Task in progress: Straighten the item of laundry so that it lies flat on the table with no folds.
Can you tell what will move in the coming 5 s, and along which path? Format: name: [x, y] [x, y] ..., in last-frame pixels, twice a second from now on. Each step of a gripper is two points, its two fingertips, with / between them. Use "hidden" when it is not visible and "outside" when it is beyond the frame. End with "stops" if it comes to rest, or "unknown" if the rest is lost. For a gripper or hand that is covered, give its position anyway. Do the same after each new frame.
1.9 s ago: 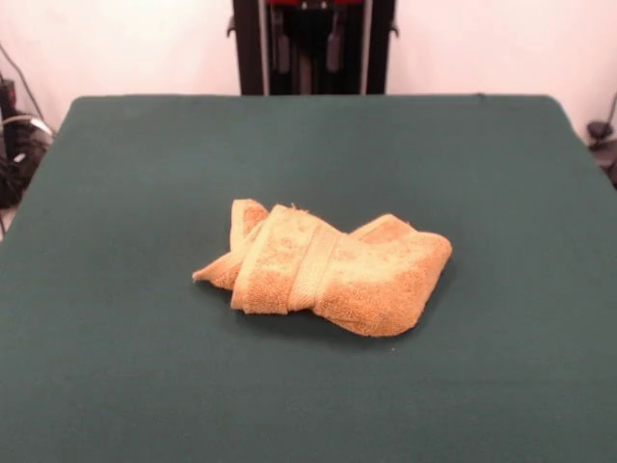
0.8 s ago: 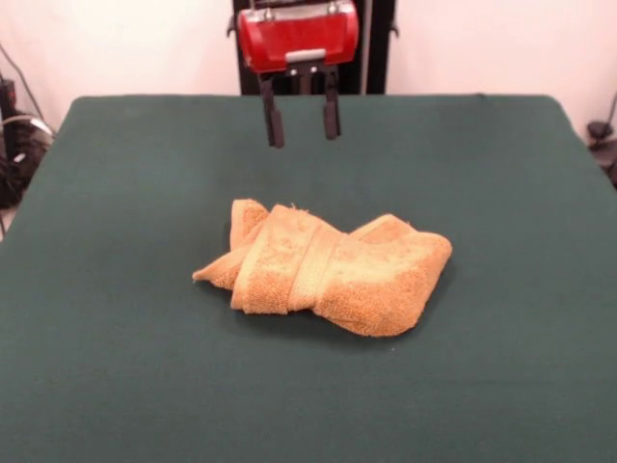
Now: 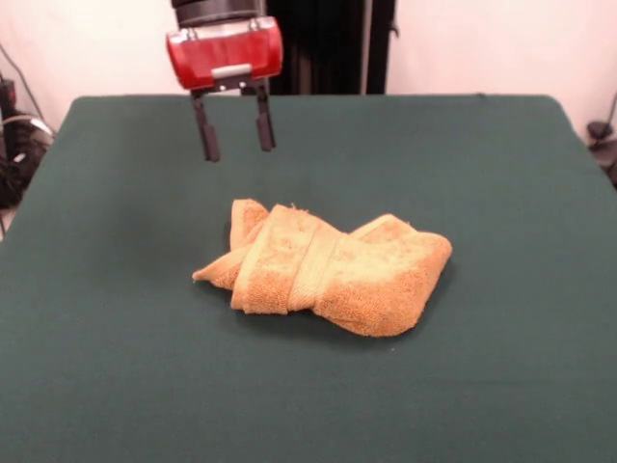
gripper: [270, 148]/[230, 156] [265, 136]/[222, 145] [314, 143]/[277, 155] [326, 142]/[294, 154] [295, 139]/[261, 150] [288, 157]/[256, 168] [294, 181]/[264, 193] [274, 183]/[244, 192] [250, 208]/[217, 216] [264, 231]/[233, 241] [261, 227]/[230, 237]

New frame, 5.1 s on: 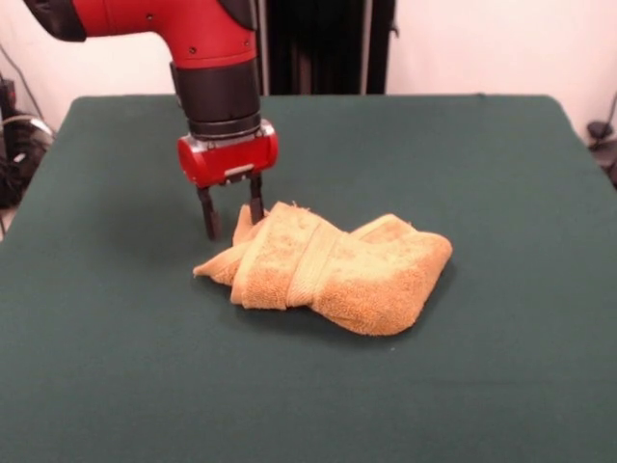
orange towel: [331, 268] [331, 268] [331, 269] [331, 269] [331, 269] [331, 270] [332, 271] [334, 272] [344, 275] [353, 277] [357, 278]
gripper: [260, 226]/[228, 236] [251, 212]/[220, 222] [250, 208]/[220, 218] [250, 207]/[220, 219] [252, 206]/[221, 219] [254, 204]/[225, 220] [259, 204]/[231, 221] [276, 205]/[248, 223] [314, 197]/[287, 217] [327, 196]/[310, 211] [326, 202]/[326, 202]

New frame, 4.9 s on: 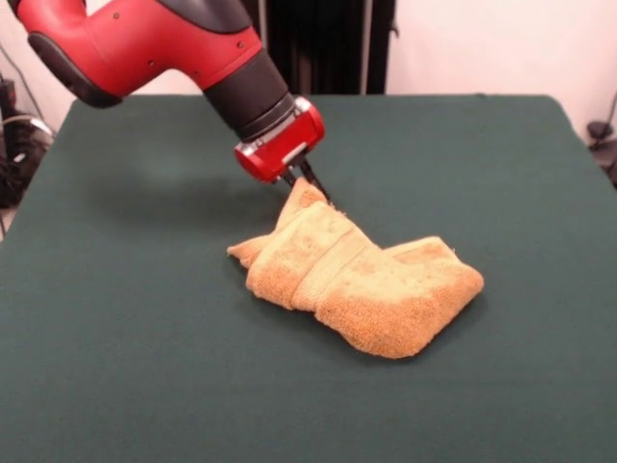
gripper: [326, 202]/[326, 202] [315, 185]/[315, 185] [288, 121]/[288, 121] [323, 120]/[323, 120] [362, 134]/[362, 134] [338, 141]/[337, 142] [347, 148]/[330, 157] [330, 156]/[312, 162] [301, 168]/[281, 173] [285, 178]/[264, 184] [281, 181]/[260, 190]

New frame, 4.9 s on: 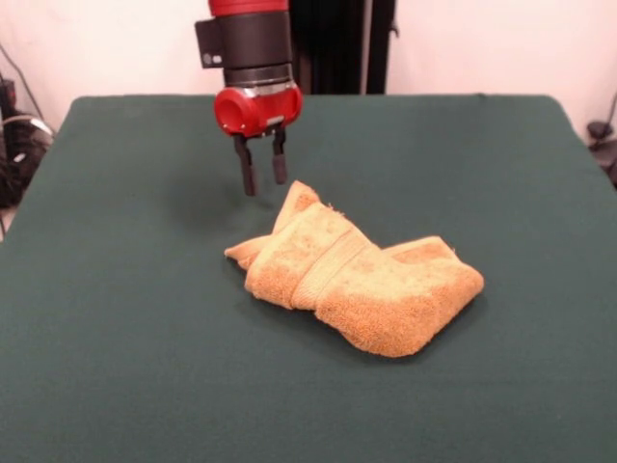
orange towel: [356, 278] [356, 278] [356, 278] [356, 278] [357, 278] [358, 275] [358, 276] [355, 275] [338, 265] [276, 223] [269, 202]
gripper: [281, 181]/[260, 190] [283, 186]/[261, 195] [289, 194]/[267, 204] [312, 198]/[290, 209] [317, 197]/[295, 209] [326, 191]/[306, 200] [324, 183]/[310, 188] [307, 185]/[307, 185] [294, 182]/[294, 182] [221, 125]/[221, 125] [226, 92]/[226, 92]

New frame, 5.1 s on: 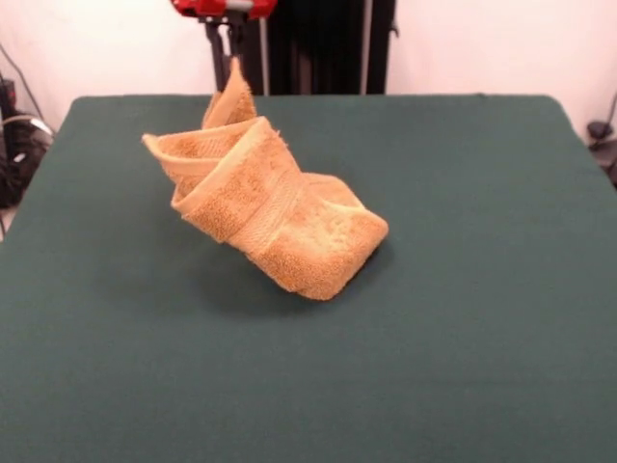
orange towel: [271, 199] [284, 197] [308, 186] [347, 185] [364, 198] [355, 208] [324, 233] [323, 239] [311, 241] [305, 244] [301, 246]
gripper: [244, 89]/[244, 89] [267, 81]/[267, 81] [279, 41]/[279, 41] [303, 27]/[303, 27] [335, 35]/[335, 35] [324, 52]/[324, 52] [305, 79]/[305, 79] [276, 98]/[276, 98] [245, 123]/[245, 123] [229, 143]/[229, 143] [214, 146]/[214, 146]

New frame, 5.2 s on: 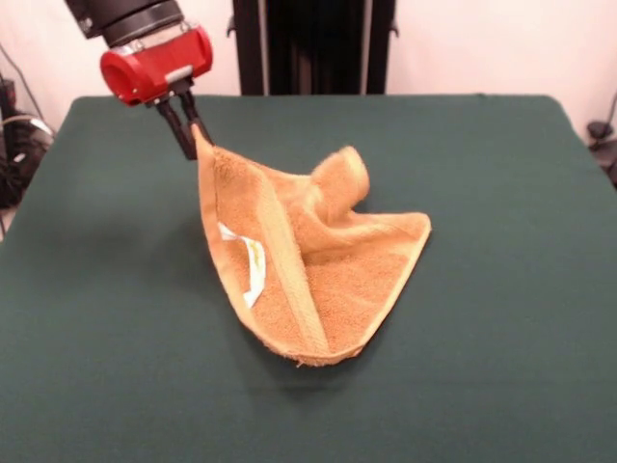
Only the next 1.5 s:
orange towel: [299, 247] [287, 254] [277, 259] [272, 260]
gripper: [211, 147]/[211, 147] [179, 174]/[179, 174] [143, 213]/[143, 213] [116, 230]/[116, 230]

